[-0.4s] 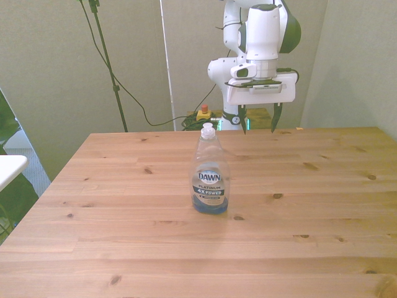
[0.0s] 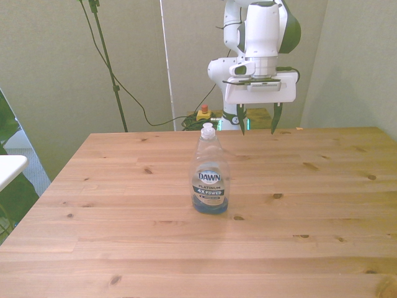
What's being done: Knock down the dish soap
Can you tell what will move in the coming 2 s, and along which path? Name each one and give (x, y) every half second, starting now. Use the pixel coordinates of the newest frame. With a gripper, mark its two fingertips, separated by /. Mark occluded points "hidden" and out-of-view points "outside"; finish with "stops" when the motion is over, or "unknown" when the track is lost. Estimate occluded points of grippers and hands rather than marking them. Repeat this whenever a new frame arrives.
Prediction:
clear Dawn dish soap bottle: (210, 174) (210, 174) (210, 174) (207, 178) (198, 194)
robot gripper: (244, 135)/(272, 134) (231, 146)/(254, 148) (219, 155)/(231, 157) (216, 168)/(218, 168) (213, 188)/(215, 189)

